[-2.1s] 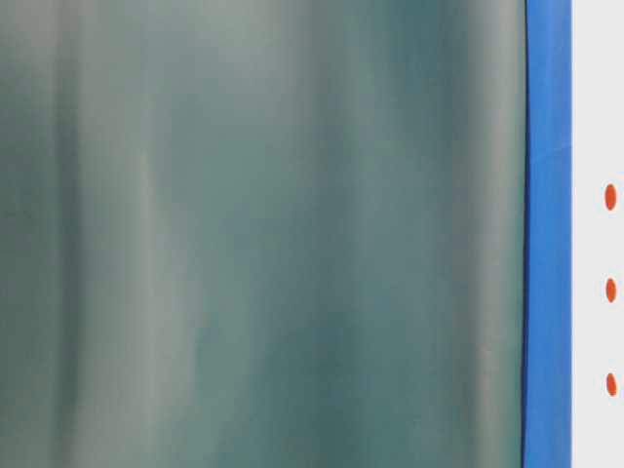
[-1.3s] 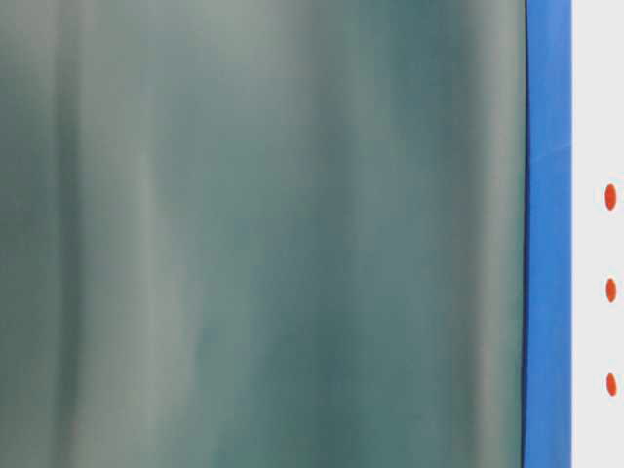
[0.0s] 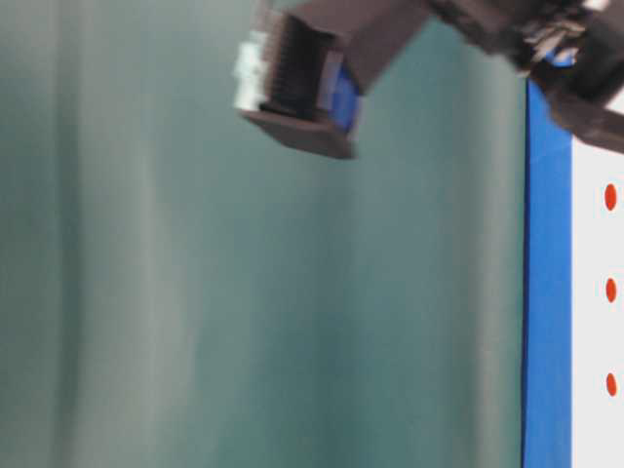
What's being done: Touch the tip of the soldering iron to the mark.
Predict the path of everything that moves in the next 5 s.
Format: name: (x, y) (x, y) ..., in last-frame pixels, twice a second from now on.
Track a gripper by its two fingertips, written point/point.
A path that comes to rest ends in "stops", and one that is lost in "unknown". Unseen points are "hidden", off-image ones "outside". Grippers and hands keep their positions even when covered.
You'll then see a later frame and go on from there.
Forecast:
red soldering iron: hidden hidden hidden hidden (568, 198) (501, 187) (412, 189) (384, 193) (400, 176) (427, 139) (448, 153)
black gripper: outside outside outside outside (607, 138)/(598, 148) (537, 137)/(526, 146) (435, 158)/(427, 166) (404, 168)/(397, 175) (418, 149)/(411, 156) (443, 109)/(435, 117) (463, 122)/(455, 130)

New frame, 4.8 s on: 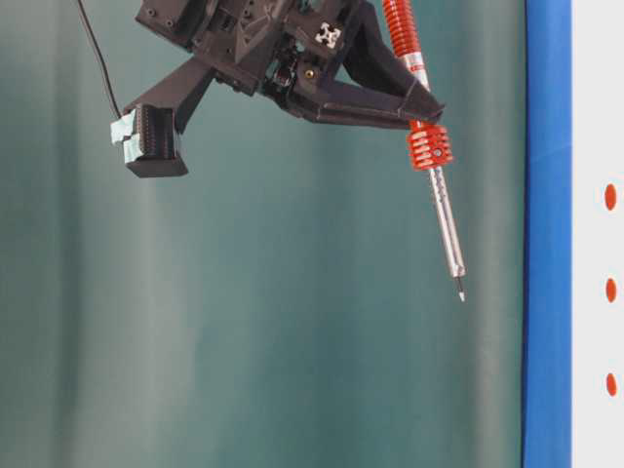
red soldering iron: (427, 139) (483, 175) (535, 206) (567, 223) (571, 224) (572, 224) (572, 222) (559, 221) (442, 223) (413, 200) (429, 122)
black gripper: (443, 109)/(435, 117) (497, 145)/(489, 152) (550, 175)/(542, 182) (583, 192)/(574, 198) (586, 192)/(577, 199) (589, 192)/(579, 199) (589, 190)/(579, 198) (576, 189)/(567, 197) (459, 191)/(451, 198) (430, 169)/(422, 176) (444, 92)/(436, 99)

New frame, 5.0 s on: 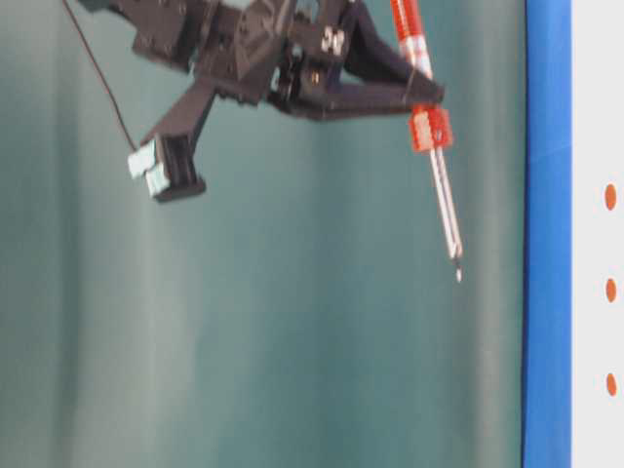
red soldering iron: (429, 122) (426, 109) (425, 104) (512, 110) (550, 131) (565, 139) (565, 139) (515, 139) (431, 139) (402, 113) (391, 77)
black gripper: (444, 92)/(436, 98) (441, 75)/(434, 82) (441, 69)/(433, 77) (523, 76)/(516, 84) (566, 96)/(557, 105) (582, 104)/(573, 113) (582, 104)/(573, 113) (532, 106)/(523, 114) (447, 108)/(439, 115) (418, 81)/(410, 88) (406, 44)/(398, 51)

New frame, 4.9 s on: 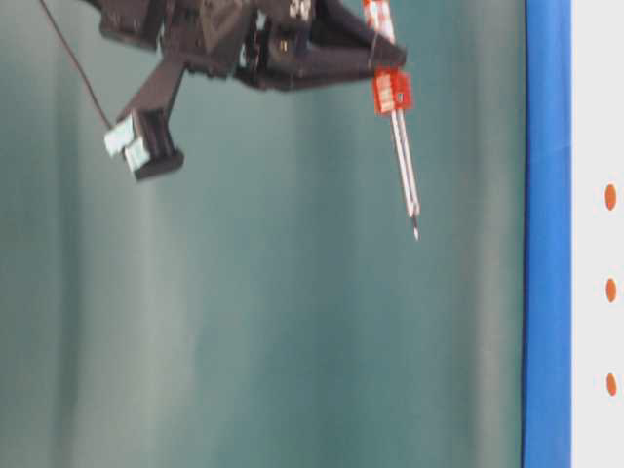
red soldering iron: (391, 86) (390, 43) (475, 43) (544, 44) (569, 44) (569, 44) (569, 44) (520, 45) (430, 46) (420, 43) (456, 44)
black gripper: (407, 54)/(399, 60) (405, 6)/(397, 13) (486, 5)/(478, 12) (556, 4)/(547, 12) (582, 4)/(573, 12) (584, 4)/(574, 12) (584, 4)/(574, 12) (535, 6)/(526, 13) (447, 8)/(439, 15) (430, 7)/(422, 14) outside

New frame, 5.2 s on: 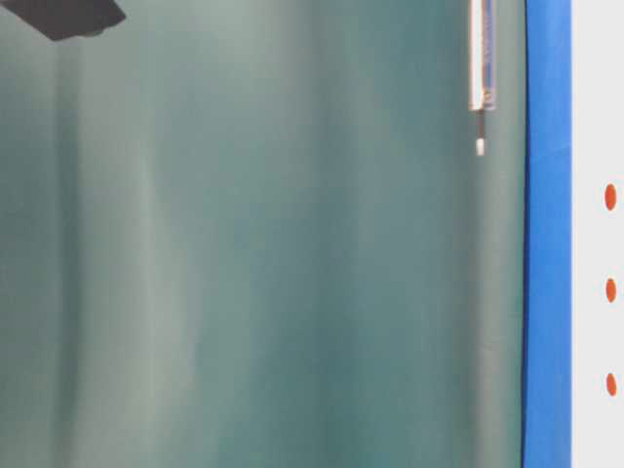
red soldering iron: (482, 49) (488, 68) (518, 211) (528, 244) hidden hidden hidden hidden hidden hidden hidden
black gripper: outside outside (564, 152)/(550, 159) (572, 189)/(559, 196) outside outside outside outside (622, 183)/(544, 193) (556, 213)/(518, 214) (455, 211)/(447, 215)

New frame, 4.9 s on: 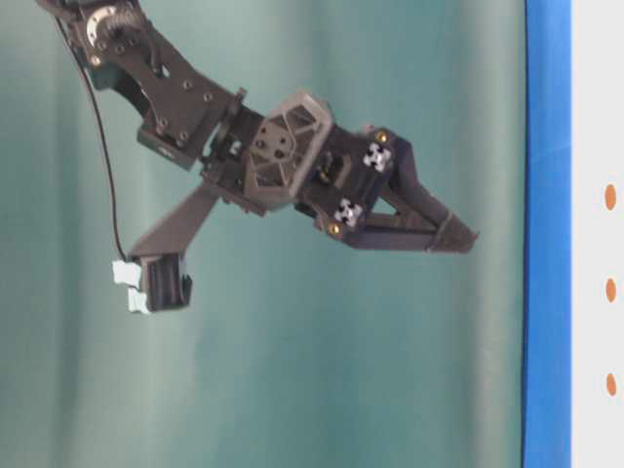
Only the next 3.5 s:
black gripper: (477, 238)/(469, 242) (370, 110)/(362, 112) outside outside outside outside outside outside

